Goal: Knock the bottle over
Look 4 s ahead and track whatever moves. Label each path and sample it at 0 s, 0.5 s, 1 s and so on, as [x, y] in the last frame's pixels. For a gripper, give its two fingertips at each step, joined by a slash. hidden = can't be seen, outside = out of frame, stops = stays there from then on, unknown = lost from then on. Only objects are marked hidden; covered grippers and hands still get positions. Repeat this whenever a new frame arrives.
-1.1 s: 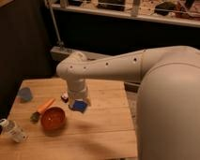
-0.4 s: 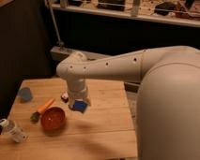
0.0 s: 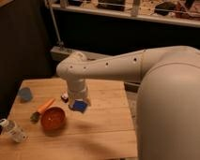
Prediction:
clear plastic bottle with white label: [14, 131] [14, 131] [14, 131] [14, 131] [14, 131] [14, 131] [14, 131] [2, 145] hidden
robot's right gripper: [70, 105]/[89, 103] [70, 105]/[89, 103] [70, 105]/[89, 103] [66, 98]/[86, 94] [54, 100]/[67, 95] [41, 107]/[42, 106] [22, 116]/[23, 115] outside outside

